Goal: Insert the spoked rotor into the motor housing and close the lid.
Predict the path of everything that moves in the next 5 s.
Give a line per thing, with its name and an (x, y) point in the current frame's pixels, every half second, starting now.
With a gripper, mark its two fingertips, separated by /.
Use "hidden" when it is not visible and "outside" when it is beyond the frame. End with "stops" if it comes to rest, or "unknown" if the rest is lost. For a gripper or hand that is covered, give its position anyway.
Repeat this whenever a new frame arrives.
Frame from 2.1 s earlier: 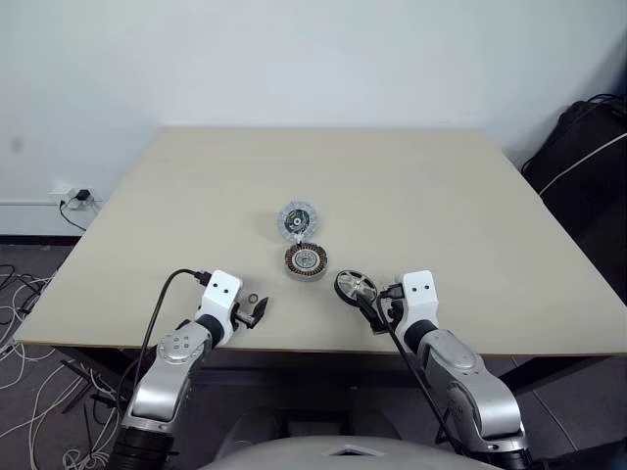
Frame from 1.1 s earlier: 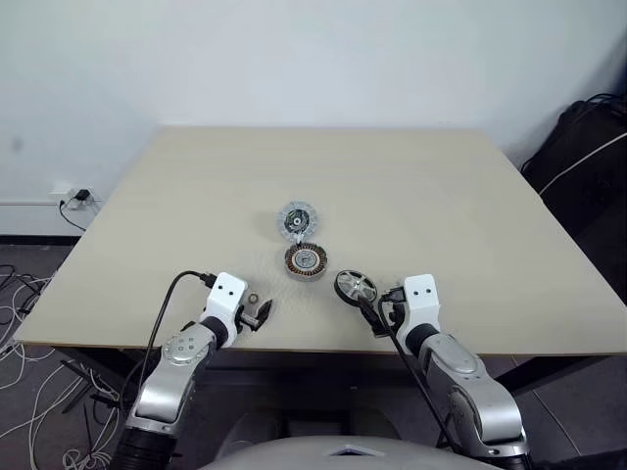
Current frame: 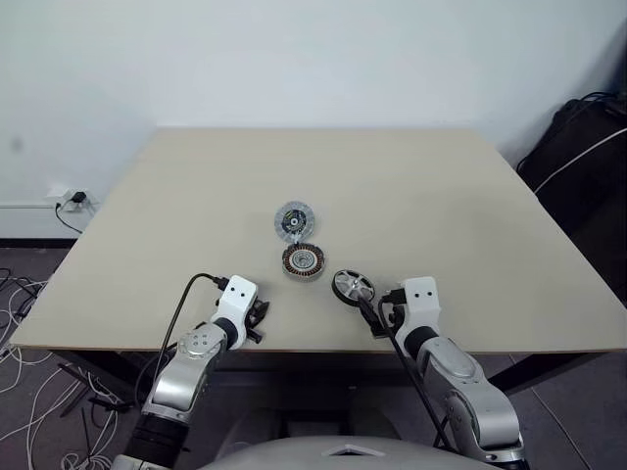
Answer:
left gripper: (251, 297)/(268, 303) (263, 281)/(276, 284) (297, 253)/(308, 255) (308, 257)/(316, 259) (280, 261)/(295, 265) (249, 269)/(270, 273) (246, 280)/(271, 285) (251, 288)/(277, 293) stops
right gripper: (358, 298)/(390, 291) (356, 293)/(388, 287) (356, 291)/(387, 285) (354, 290)/(385, 284) (349, 281)/(373, 275) (344, 270)/(357, 265) (325, 261)/(334, 257) (306, 258)/(313, 255) (294, 255)/(300, 253) stops

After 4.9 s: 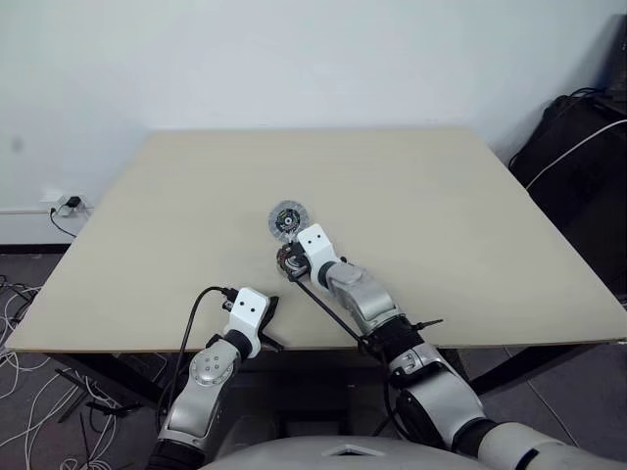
left gripper: (253, 292)/(278, 297) (252, 291)/(278, 297) (250, 290)/(276, 296) (245, 287)/(271, 292) (244, 281)/(269, 286) (245, 280)/(270, 285) (245, 282)/(270, 287) stops
right gripper: (293, 255)/(299, 253) (294, 255)/(300, 253) (292, 256)/(298, 254) (305, 234)/(313, 228) (352, 266)/(379, 260) (358, 287)/(365, 291) (362, 281)/(366, 290) (357, 278)/(364, 299) (363, 274)/(363, 292) (352, 283)/(354, 295) (346, 288)/(350, 298)

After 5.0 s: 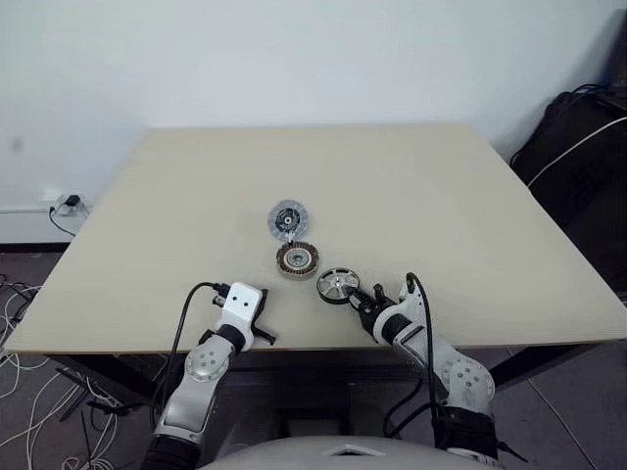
spoked rotor: (338, 286) (320, 273) (302, 260) (292, 253) (295, 252) (296, 255) stops
right gripper: (346, 288)/(350, 298) (327, 275)/(332, 284) (308, 262)/(314, 271) (297, 255)/(303, 264) (300, 252)/(307, 261) (303, 246)/(312, 256) (309, 239)/(317, 246) (297, 251)/(312, 245) (288, 252)/(305, 242) (287, 255)/(303, 244) (289, 264)/(300, 246)

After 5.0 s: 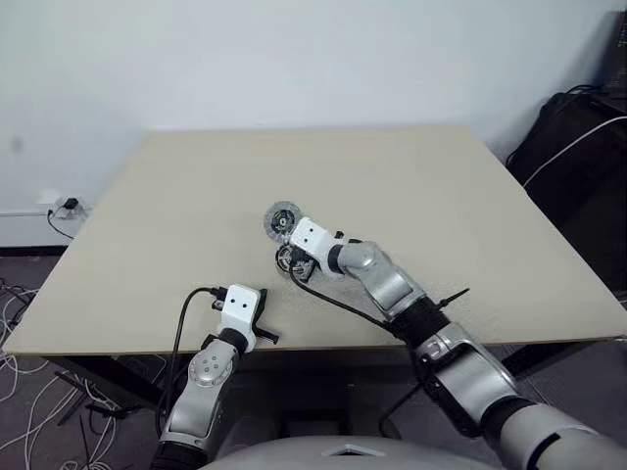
spoked rotor: (296, 258) (297, 258) (297, 258) (295, 257) (297, 257) (319, 260) (354, 272) (347, 295) (338, 296) (342, 303) (345, 303)
motor housing with copper coils: (296, 261) (297, 261) (297, 261) (295, 259) (297, 259) (319, 263) (354, 275) (347, 297) (338, 298) (342, 305) (345, 305)
grey motor lid with circuit board: (283, 221) (285, 221) (285, 221) (281, 222) (282, 220) (312, 221) (358, 232) (358, 255) (354, 256) (365, 260) (369, 262)
right gripper: (289, 264)/(300, 246) (291, 272)/(295, 245) (292, 273)/(295, 244) (292, 275)/(296, 241) (292, 274)/(299, 241) (312, 277)/(325, 246) (345, 286)/(365, 259) (334, 304)/(360, 281) (322, 299)/(348, 275) (328, 298)/(346, 268) (350, 320)/(353, 280)

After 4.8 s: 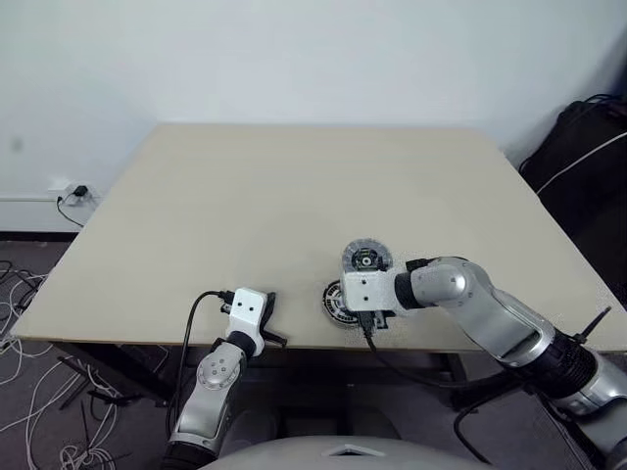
spoked rotor: (344, 303) (348, 303) (345, 301) (344, 291) (342, 290) (337, 288) (329, 282) stops
motor housing with copper coils: (344, 305) (348, 305) (345, 303) (344, 294) (341, 293) (337, 291) (330, 285) stops
grey motor lid with circuit board: (367, 261) (371, 262) (364, 260) (371, 257) (382, 268) (384, 269) (378, 265) stops
right gripper: (348, 315)/(355, 276) (354, 326)/(352, 287) (349, 323)/(349, 283) (339, 310)/(351, 275) (329, 303)/(353, 275) (323, 299)/(349, 274) (314, 292)/(341, 268) (332, 252)/(361, 235) (358, 204)/(389, 196) (389, 205)/(428, 204) (399, 261)/(447, 258)

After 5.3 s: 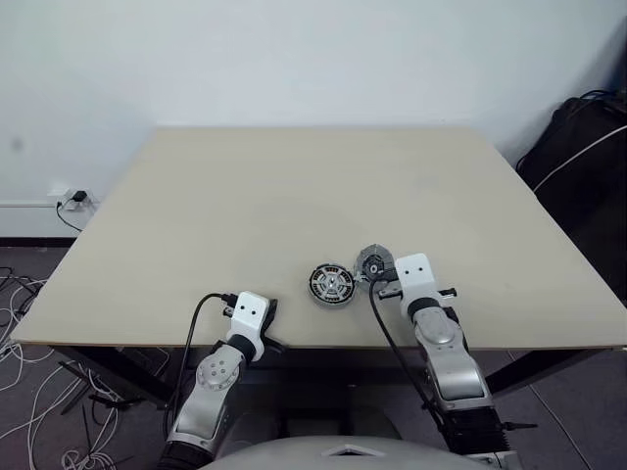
grey motor lid with circuit board: (374, 268) (370, 266) (357, 267) (331, 278) (330, 282) stops
right gripper: (381, 276)/(426, 266) (368, 273)/(408, 262) (353, 273)/(390, 261) (328, 280)/(361, 264) (321, 282)/(348, 267) (326, 285)/(342, 275) (320, 299)/(339, 271) (322, 297)/(344, 267) (324, 291)/(344, 265) stops

